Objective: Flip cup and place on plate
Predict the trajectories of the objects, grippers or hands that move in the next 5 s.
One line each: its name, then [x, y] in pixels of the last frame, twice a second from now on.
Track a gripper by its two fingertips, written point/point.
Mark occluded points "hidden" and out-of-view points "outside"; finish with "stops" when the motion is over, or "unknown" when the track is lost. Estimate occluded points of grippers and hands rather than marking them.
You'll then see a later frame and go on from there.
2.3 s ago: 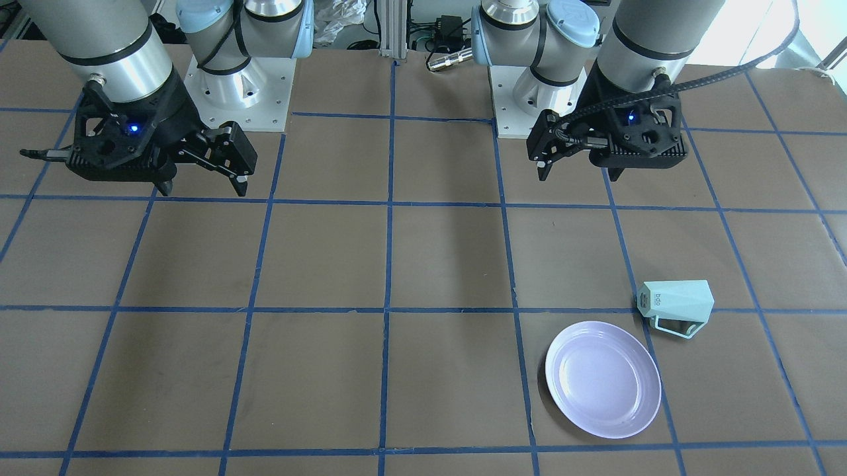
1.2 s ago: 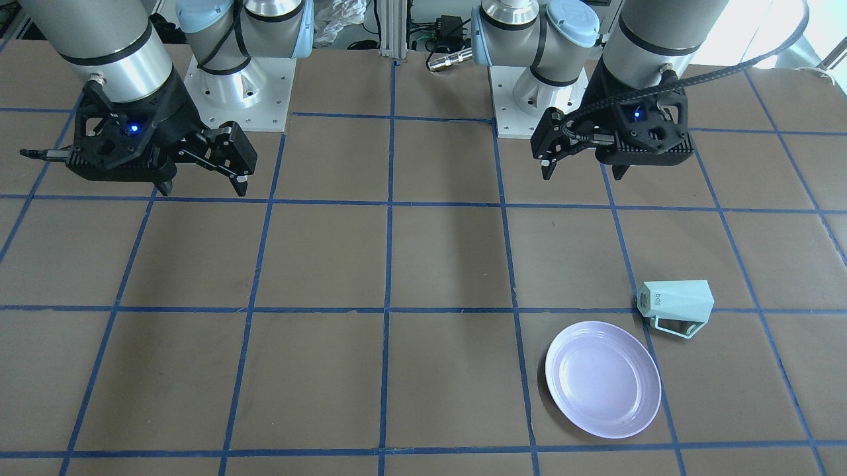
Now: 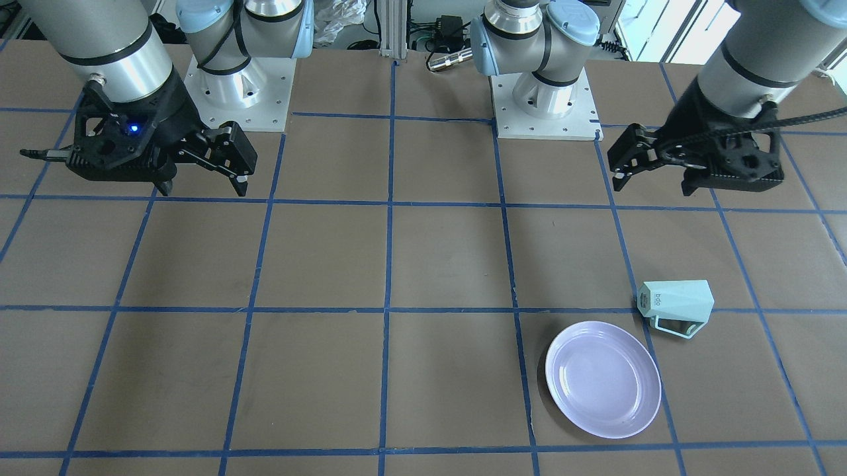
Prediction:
mint green faceted cup: [676, 303] [676, 303] [676, 303] [676, 303] [676, 303] [676, 303] [674, 301] [673, 297] [680, 289] [688, 287] [688, 295]
robot's left gripper: [678, 192]/[615, 188] [744, 219]/[687, 208] [761, 253]/[719, 238] [748, 278]/[723, 267] [720, 283]/[704, 275] [697, 290]/[687, 280] [684, 285]/[679, 280] [682, 281]/[680, 279] [691, 274]/[691, 273] [702, 270]/[701, 269] [688, 271]/[686, 270]

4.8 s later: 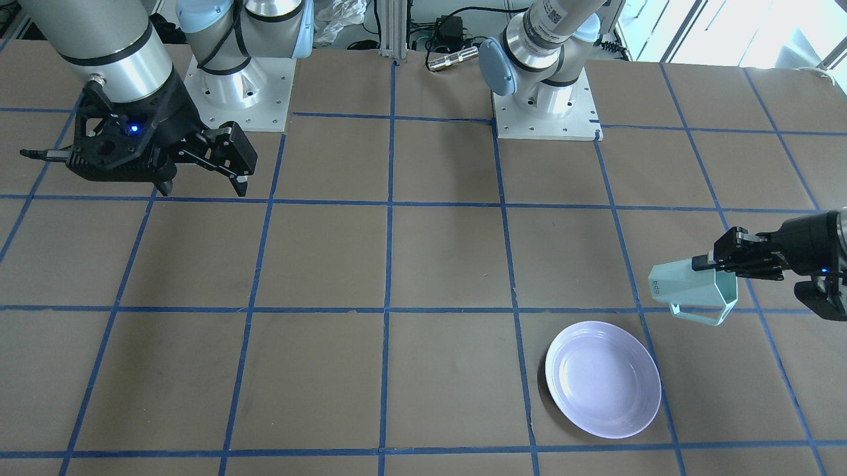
mint green faceted cup: [693, 286] [675, 313] [646, 346] [628, 364] [615, 376] [612, 373] stops
robot's left gripper: [695, 267]/[693, 266] [665, 288]/[663, 287] [633, 319]/[630, 317] [616, 341]/[614, 340] [603, 352]/[601, 351] [594, 348]/[591, 346] [621, 345]/[578, 324] [654, 298]/[593, 277] [661, 243]/[595, 233] [617, 210]/[551, 206] [604, 186]/[539, 186]

